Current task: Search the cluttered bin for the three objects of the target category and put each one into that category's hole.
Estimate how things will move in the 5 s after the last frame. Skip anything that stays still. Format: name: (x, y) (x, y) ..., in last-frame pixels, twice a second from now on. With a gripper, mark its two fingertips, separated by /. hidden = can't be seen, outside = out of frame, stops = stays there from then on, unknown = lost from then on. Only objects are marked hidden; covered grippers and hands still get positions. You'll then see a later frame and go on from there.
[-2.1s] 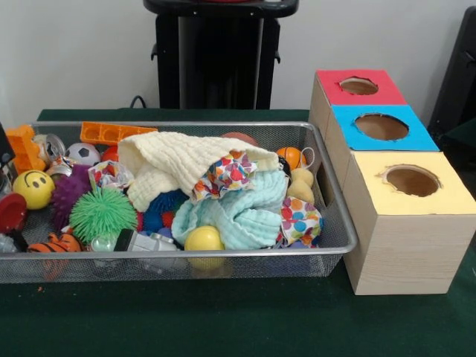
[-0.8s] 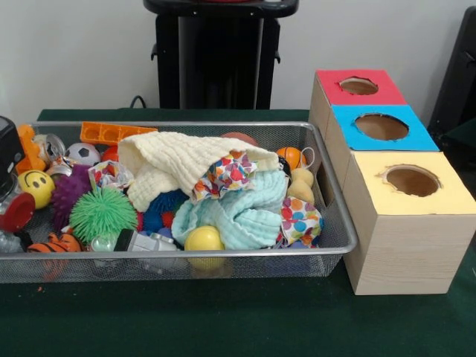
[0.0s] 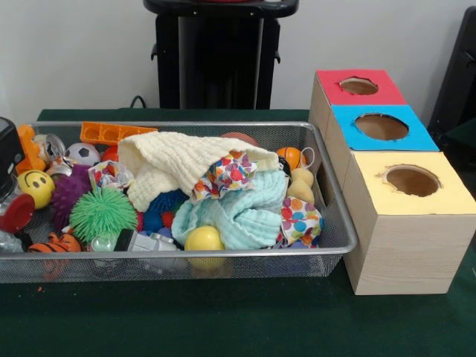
crushed clear plastic bottle: (7, 248) (6, 246) (7, 260) (34, 234) (34, 233) (34, 233) (34, 233) (34, 233) (34, 233) (34, 233) (27, 237)
gripper: (23, 258)/(1, 250) (19, 252)/outside outside outside outside (36, 176)/(6, 168) (43, 180)/(13, 172) (37, 200)/(9, 191) (33, 211)/(8, 203) (49, 225)/(25, 217) (45, 231)/(21, 223)

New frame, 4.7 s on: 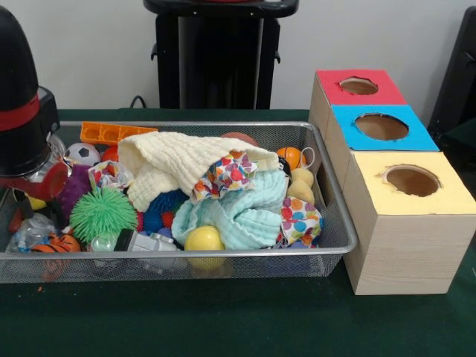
crushed clear plastic bottle: (32, 235) (24, 238) (22, 240) (18, 244) (17, 250) (15, 253) (13, 252) (12, 248) (10, 236) (7, 223) (12, 199)
gripper: (51, 228)/(27, 220) (41, 234)/(17, 226) (34, 243)/(10, 234) (31, 246)/(7, 237) (30, 249)/(6, 240) outside outside outside outside outside outside

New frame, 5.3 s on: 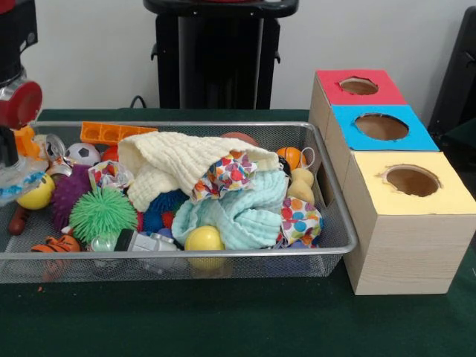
crushed clear plastic bottle: (18, 181) (48, 158) (110, 145) (183, 124) (236, 91) (264, 76) (293, 87) (323, 108) (353, 128) (372, 117) (381, 82)
gripper: outside (26, 142)/(26, 142) (95, 128)/(95, 128) (166, 113)/(166, 113) (221, 74)/(221, 74) (245, 55)/(245, 55) (281, 72)/(281, 72) (311, 96)/(311, 96) (342, 119)/(342, 119) (359, 113)/(359, 113) (369, 65)/(369, 65)

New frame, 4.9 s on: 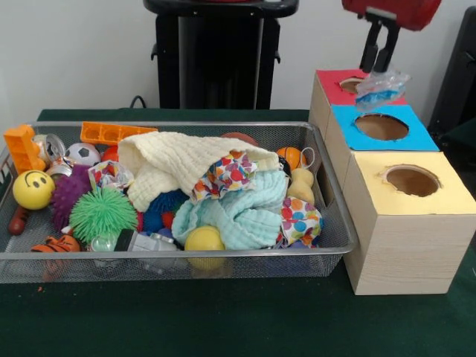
crushed clear plastic bottle: (381, 89) (384, 54) (370, 68) (369, 95) (376, 112) (385, 120) (393, 124) (391, 124) hidden hidden hidden
gripper: (367, 72)/(367, 72) (370, 38)/(370, 38) (358, 51)/(358, 51) (356, 83)/(356, 83) (365, 99)/(365, 99) (373, 109)/(373, 109) (384, 118)/(360, 109) (383, 117)/(359, 107) (371, 92)/(346, 82) (354, 73)/(328, 64) (268, 47)/(246, 37)

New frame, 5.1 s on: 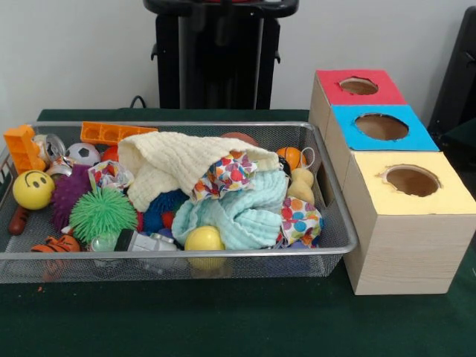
gripper: (224, 42)/(204, 31) (104, 46)/(91, 33) (81, 74)/(68, 61) (88, 101)/(72, 88) (85, 123)/(67, 110) (110, 129)/(89, 116) (187, 130)/(161, 118) (236, 126)/(208, 115) (218, 150)/(192, 139) (206, 162)/(183, 151) (211, 176)/(189, 166)

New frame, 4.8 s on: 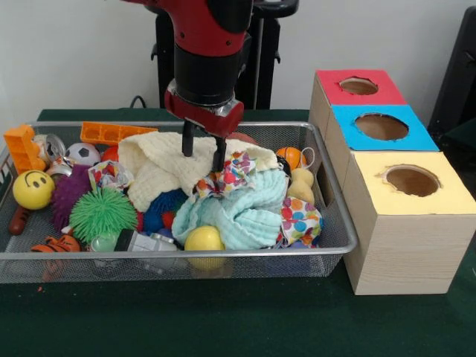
cream cloth: (186, 165) (186, 169) (184, 170) (172, 165) (141, 151) (86, 145) (71, 153) (72, 158) stops
crumpled polka-dot paper: (225, 178) (225, 188) (215, 190) (195, 181) (144, 157) (55, 148) (37, 173) (54, 184) (57, 185) (60, 181) (51, 182)
gripper: (209, 167)/(186, 156) (210, 190)/(189, 180) (198, 195)/(198, 195) (195, 193)/(195, 193) (131, 155)/(131, 155) (35, 142)/(35, 142) (8, 160)/(8, 160) (34, 182)/(17, 171) (40, 187)/(22, 176) (45, 159)/(25, 149) (64, 108)/(40, 97)

